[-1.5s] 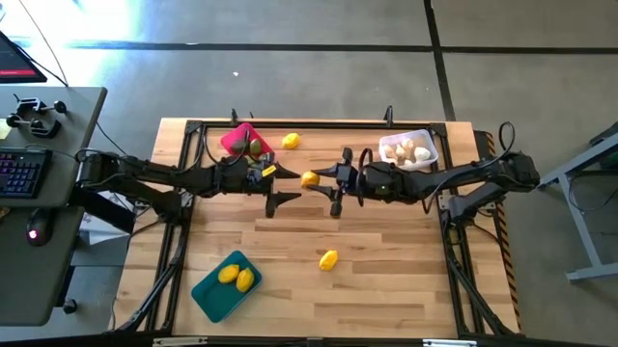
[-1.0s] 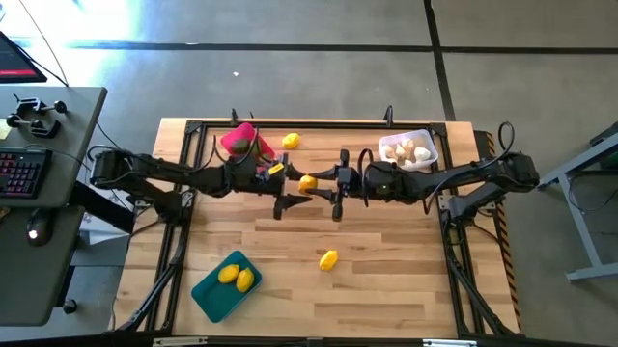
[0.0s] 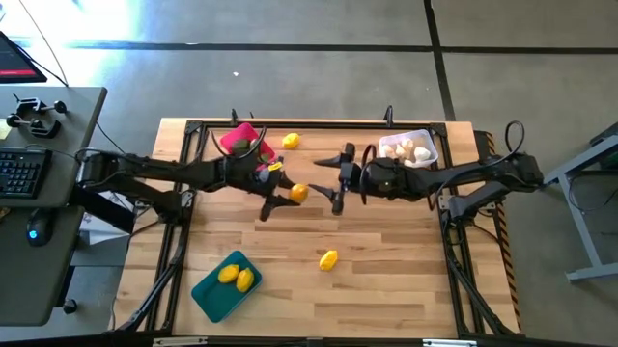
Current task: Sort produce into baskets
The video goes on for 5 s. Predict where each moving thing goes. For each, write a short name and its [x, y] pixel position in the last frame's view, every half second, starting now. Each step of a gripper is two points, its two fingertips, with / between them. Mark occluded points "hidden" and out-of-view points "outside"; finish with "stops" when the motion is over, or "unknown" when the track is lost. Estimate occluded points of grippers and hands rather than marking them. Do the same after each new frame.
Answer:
orange-yellow lemon: [298, 194] [269, 224] [240, 254] [226, 275] [222, 290] [218, 305] stops
robot's left gripper: [303, 192]/[301, 202] [262, 229]/[259, 238] [231, 259]/[229, 268] [216, 282]/[213, 291] [216, 286]/[211, 300] [221, 286]/[214, 301] [252, 254]/[251, 255] [275, 205]/[275, 205] [291, 155]/[292, 163] [286, 136]/[291, 149] [287, 134]/[292, 147]
robot's right gripper: [310, 183]/[315, 163] [313, 175]/[313, 172] [313, 175]/[313, 175] [313, 175]/[313, 175] [313, 176]/[313, 176] [314, 176]/[314, 176] [320, 169]/[320, 169] [328, 169]/[328, 169] [331, 168]/[331, 168] [333, 165]/[333, 165] [334, 162]/[334, 162]

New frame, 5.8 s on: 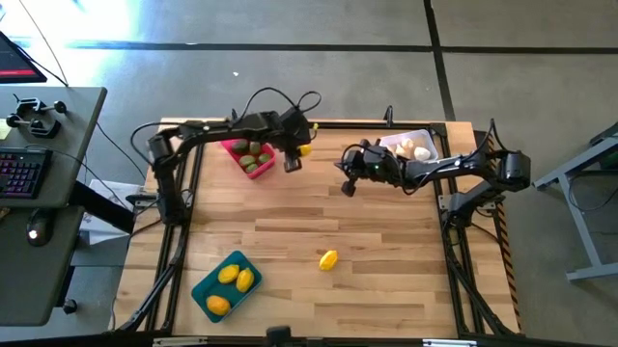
yellow lemon: [302, 148] [273, 197] [244, 246] [223, 278] [217, 285] stops
robot's left gripper: [298, 147]/[299, 153] [289, 185]/[288, 192] [245, 239]/[243, 246] [220, 279]/[217, 286] [211, 279]/[208, 289] [213, 278]/[210, 291] [235, 262]/[234, 263] [267, 242]/[267, 242] [281, 223]/[281, 223] [285, 217]/[285, 217] [285, 217]/[285, 217]
robot's right gripper: [335, 163]/[335, 163] [342, 169]/[342, 169] [339, 171]/[339, 171] [339, 172]/[339, 172] [339, 172]/[339, 172] [339, 171]/[339, 171] [335, 195]/[336, 189] [332, 217]/[333, 204] [333, 227]/[332, 213] [334, 224]/[334, 222] [334, 249]/[329, 232]

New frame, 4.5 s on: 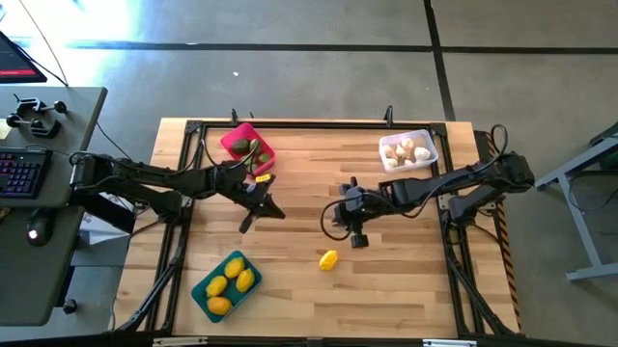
yellow lemon: [328, 260] [328, 260] [328, 260] [325, 257] [320, 232] [314, 202] [312, 191] [311, 191] [306, 195] [283, 214] [259, 233]
robot's left gripper: [285, 217]/[285, 217] [285, 217]/[285, 217] [285, 217]/[285, 217] [285, 217]/[285, 217] [288, 208]/[288, 208] [292, 197]/[291, 204] [301, 185]/[302, 200] [313, 185]/[314, 200] [312, 190]/[313, 198] [295, 201]/[293, 209] [264, 230]/[261, 237]
robot's right gripper: [334, 224]/[334, 222] [334, 249]/[329, 232] [335, 264]/[325, 249] [335, 261]/[329, 250] [326, 246]/[325, 242] [324, 197]/[324, 193] [318, 192]/[319, 188] [317, 192]/[318, 188] [317, 193]/[318, 187] [322, 192]/[324, 181] [323, 187]/[323, 186]

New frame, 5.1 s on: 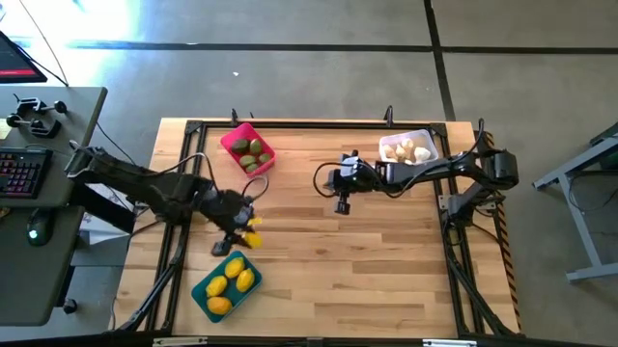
yellow lemon: [251, 238] [229, 269] [227, 295] [230, 294] stops
robot's left gripper: [257, 236]/[254, 244] [226, 268]/[223, 276] [227, 288]/[223, 295] [233, 283]/[227, 295] [237, 270]/[234, 275] [270, 227]/[270, 227] [289, 190]/[289, 190] [287, 176]/[287, 176] [284, 162]/[284, 162] [283, 154]/[283, 154] [277, 152]/[277, 152]
robot's right gripper: [324, 187]/[324, 186] [326, 188]/[326, 188] [326, 188]/[326, 188] [326, 189]/[326, 189] [325, 189]/[325, 189] [323, 181]/[323, 181] [317, 174]/[317, 174] [331, 172]/[331, 172] [365, 168]/[365, 168] [380, 166]/[380, 166] [390, 165]/[390, 165]

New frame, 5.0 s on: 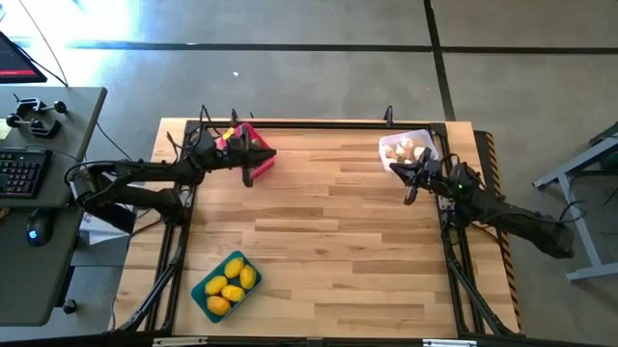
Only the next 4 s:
robot's left gripper: [277, 152]/[277, 152] [250, 151]/[250, 151] [233, 144]/[233, 144] [224, 145]/[224, 145] [234, 163]/[234, 163] [238, 168]/[238, 168] stops
robot's right gripper: [390, 165]/[390, 165] [400, 156]/[400, 156] [403, 152]/[403, 152] [402, 153]/[402, 153] [397, 161]/[397, 161] stops

